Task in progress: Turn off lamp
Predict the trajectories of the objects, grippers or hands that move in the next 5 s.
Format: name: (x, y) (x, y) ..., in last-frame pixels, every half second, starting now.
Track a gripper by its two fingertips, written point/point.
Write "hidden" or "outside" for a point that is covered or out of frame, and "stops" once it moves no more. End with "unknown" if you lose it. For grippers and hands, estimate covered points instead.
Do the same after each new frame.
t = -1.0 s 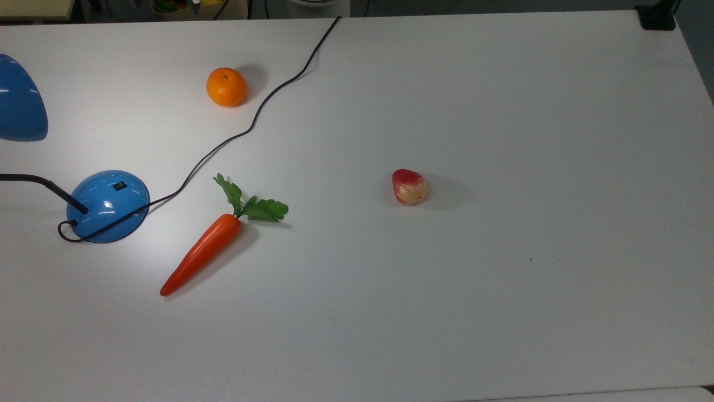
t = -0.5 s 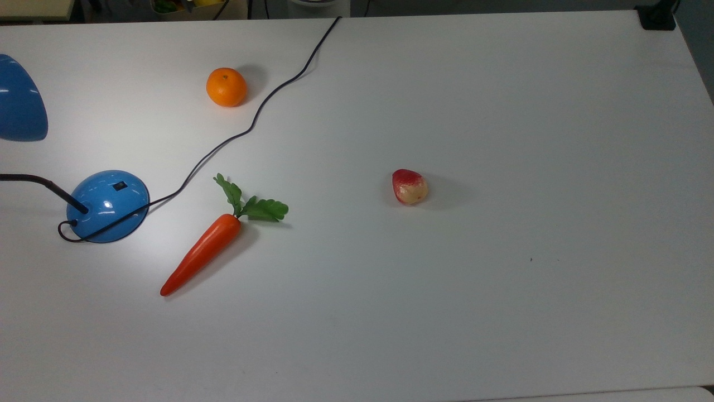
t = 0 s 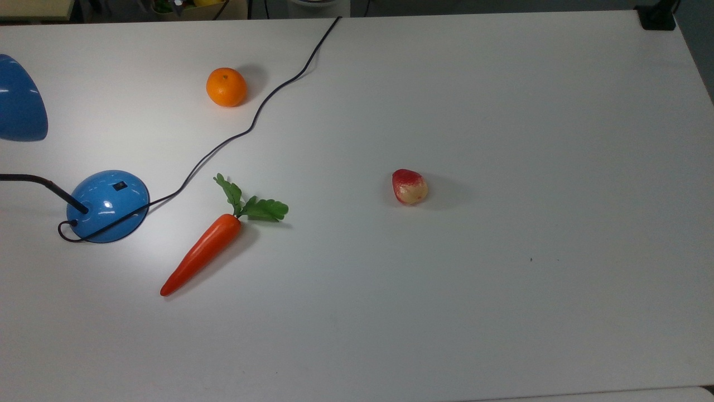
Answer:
gripper: (145, 7)/(176, 12) (143, 30)/(153, 34) (118, 77)/(122, 80) (128, 131)/(129, 133) (122, 154)/(122, 155) (121, 174)/(121, 175) (120, 179)/(120, 179) stops

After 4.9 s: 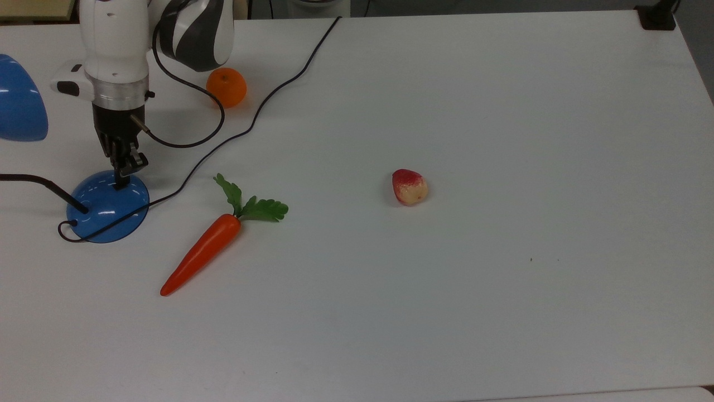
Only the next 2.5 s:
gripper: (123, 183)/(123, 183) (123, 177)/(123, 177) (149, 133)/(149, 133) (166, 61)/(181, 65) (156, 22)/(209, 31) (148, 8)/(201, 17)

